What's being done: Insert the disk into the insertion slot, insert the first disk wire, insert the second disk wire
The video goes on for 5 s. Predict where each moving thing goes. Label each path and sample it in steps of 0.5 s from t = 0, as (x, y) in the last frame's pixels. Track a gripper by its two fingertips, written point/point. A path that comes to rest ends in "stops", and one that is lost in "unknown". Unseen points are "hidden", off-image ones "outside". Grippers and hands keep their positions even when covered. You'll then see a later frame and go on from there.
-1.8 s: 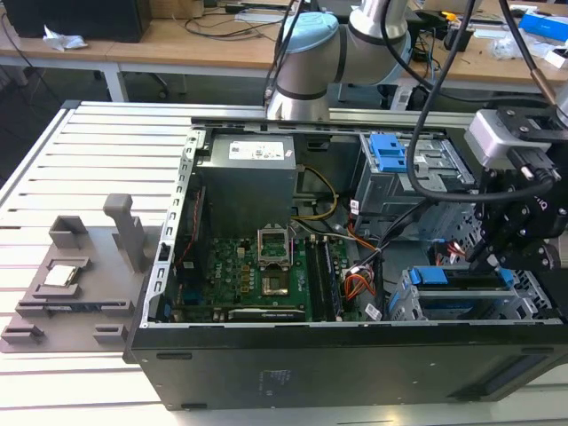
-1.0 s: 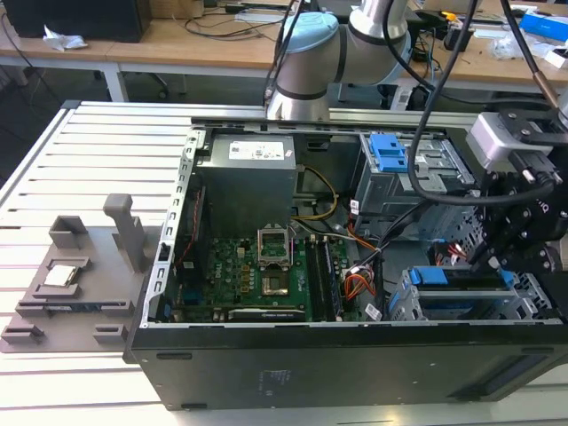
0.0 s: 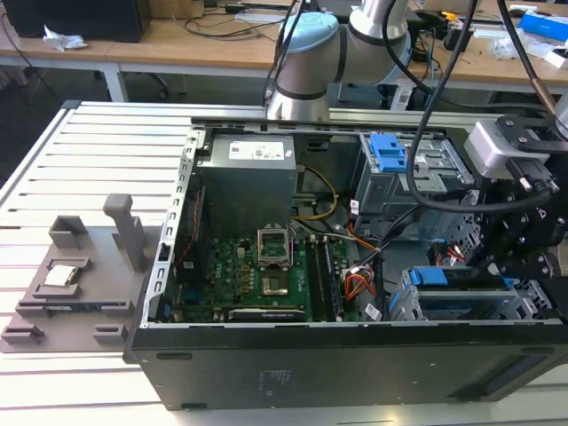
gripper: (480, 266)/(483, 272) (484, 257)/(489, 268) (493, 241)/(499, 253) (497, 234)/(497, 234) (499, 228)/(499, 229) (499, 227)/(500, 228) (500, 227)/(500, 228) (490, 228)/(490, 228) (482, 228)/(482, 228) (466, 228)/(467, 228) (459, 226)/(460, 227)

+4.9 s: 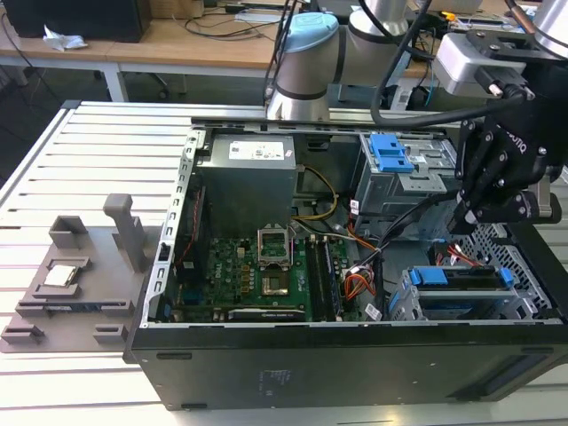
gripper: (460, 227)/(461, 228) (457, 225)/(458, 225) (456, 225)/(456, 226) (453, 227)/(453, 227) (449, 227)/(449, 227) (445, 229)/(445, 229) (444, 231)/(444, 231) (442, 231)/(442, 231) stops

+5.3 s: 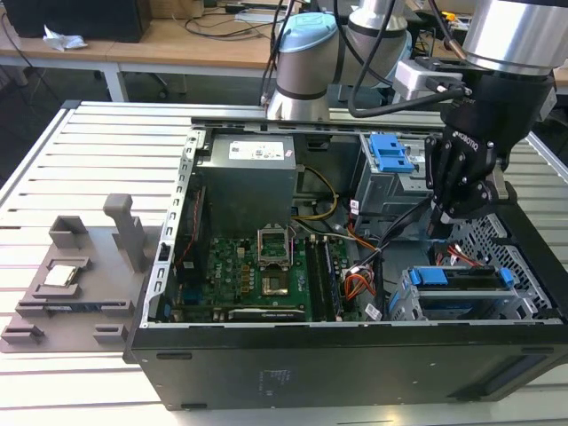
gripper: (439, 233)/(439, 233) (439, 233)/(439, 233) (434, 226)/(444, 240) (433, 225)/(444, 240) (433, 226)/(444, 240) (432, 229)/(442, 244) (432, 234)/(443, 248) (434, 241)/(446, 254) (434, 244)/(446, 257) stops

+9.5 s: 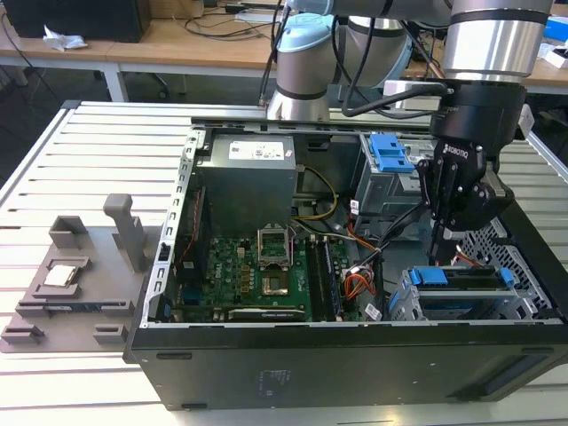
gripper: (441, 251)/(446, 256) (443, 252)/(445, 254) (444, 252)/(446, 254) (447, 244)/(450, 246) (442, 244)/(445, 246) (438, 239)/(440, 241) (438, 239)/(440, 241) (435, 234)/(437, 237) (435, 234)/(437, 237) (436, 237)/(438, 240) (438, 240)/(439, 243)

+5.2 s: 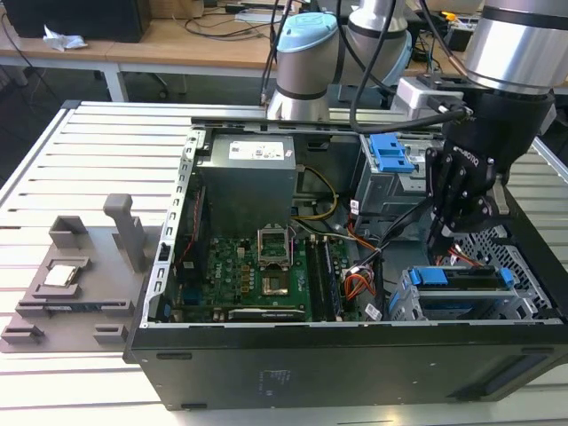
gripper: (438, 242)/(440, 244) (440, 245)/(442, 248) (441, 250)/(443, 252) (445, 252)/(447, 255) (452, 252)/(454, 255) (452, 252)/(454, 255) (454, 256)/(456, 259) (458, 262)/(460, 265) (460, 258)/(462, 261) (467, 261)/(469, 265) (468, 260)/(470, 263)

